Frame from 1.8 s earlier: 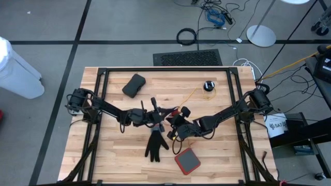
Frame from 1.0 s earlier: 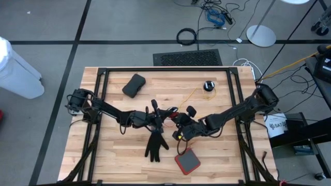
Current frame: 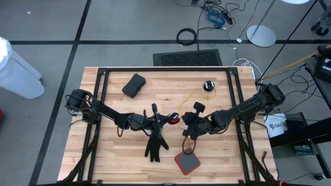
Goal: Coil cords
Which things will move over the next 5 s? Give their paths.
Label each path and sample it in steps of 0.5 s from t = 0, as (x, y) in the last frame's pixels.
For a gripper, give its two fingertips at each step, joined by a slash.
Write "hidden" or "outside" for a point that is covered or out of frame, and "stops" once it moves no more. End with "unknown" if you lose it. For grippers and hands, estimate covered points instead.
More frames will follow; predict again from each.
red cord spool: (174, 120) (173, 117) stops
robot's left gripper: (173, 120)/(173, 120) (172, 117)/(172, 117) (171, 111)/(171, 111) stops
robot's right gripper: (183, 115)/(183, 115) (181, 112)/(181, 112) (180, 109)/(180, 109) (180, 109)/(181, 107) (185, 112)/(185, 111) (185, 115)/(186, 114) (183, 117)/(184, 115) (179, 118)/(181, 115) (179, 116)/(180, 114) (179, 121)/(179, 119) (178, 123)/(179, 121)

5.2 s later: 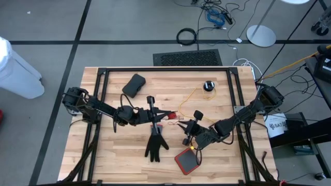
robot's right gripper: (178, 123)/(179, 122) (177, 119)/(178, 118) (177, 117)/(178, 116) (178, 115)/(179, 114) (179, 115)/(180, 114) (180, 117)/(181, 116) (181, 116)/(181, 115) (171, 115)/(171, 115) (165, 114)/(165, 114) (166, 118)/(166, 118) (177, 118)/(177, 118)

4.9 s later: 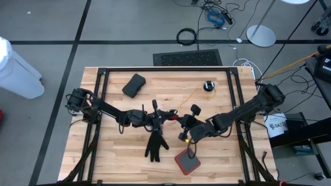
red cord spool: (173, 116) (174, 120) (174, 120) (174, 120) (174, 120) (174, 120) (174, 121) (174, 121) (177, 121) (179, 121) (180, 121)
robot's right gripper: (175, 118)/(175, 118) (183, 116)/(183, 116) (187, 118)/(187, 118) (183, 128)/(183, 126) (180, 127)/(181, 124) (181, 127)/(181, 125) (182, 126)/(182, 126) (187, 122)/(187, 122) (189, 122)/(189, 122) (189, 126)/(189, 126) (188, 125)/(190, 121)

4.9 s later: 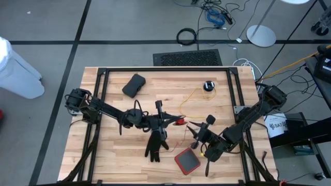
robot's right gripper: (187, 125)/(189, 122) (191, 127)/(193, 125) (185, 128)/(187, 125) (185, 131)/(187, 127) (188, 137)/(189, 134) (184, 132)/(185, 129) (188, 140)/(189, 137) (185, 137)/(186, 134) (184, 134)/(185, 131) (185, 128)/(185, 128) (184, 120)/(184, 120)

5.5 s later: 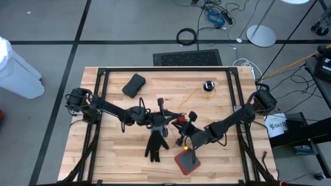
red cord spool: (181, 119) (182, 117) (181, 118) (180, 122) (180, 125) (180, 126) stops
robot's left gripper: (181, 115)/(181, 115) (182, 114)/(182, 114) (182, 115)/(182, 115) (181, 120)/(181, 120) (181, 124)/(181, 124) stops
robot's right gripper: (172, 122)/(172, 122) (171, 121)/(171, 121) (175, 122)/(175, 122) (184, 123)/(184, 123) (188, 121)/(188, 121) (186, 128)/(186, 128) (180, 133)/(181, 130) (176, 128)/(177, 126) (177, 130)/(177, 129) stops

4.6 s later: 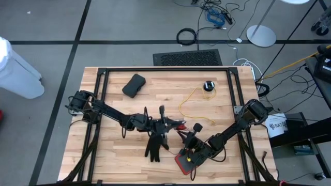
red cord spool: (180, 127) (181, 127) (182, 120) (182, 118) (182, 120) (181, 122) (180, 123) (179, 124) (180, 124) (180, 123) (181, 117)
robot's left gripper: (181, 123)/(181, 123) (181, 124)/(181, 124) (182, 113)/(182, 113) (182, 113)/(182, 113) (183, 116)/(183, 116) (182, 118)/(182, 118) (181, 120)/(181, 120) (181, 120)/(181, 120) (181, 120)/(181, 120) (181, 120)/(181, 120) (180, 113)/(180, 113)
robot's right gripper: (178, 131)/(178, 130) (178, 129)/(178, 129) (172, 124)/(172, 124) (171, 124)/(171, 124) (170, 122)/(170, 122) (167, 125)/(167, 125) (170, 126)/(170, 126) (179, 129)/(179, 129) (186, 130)/(186, 130) (188, 128)/(188, 128) (186, 123)/(186, 123)

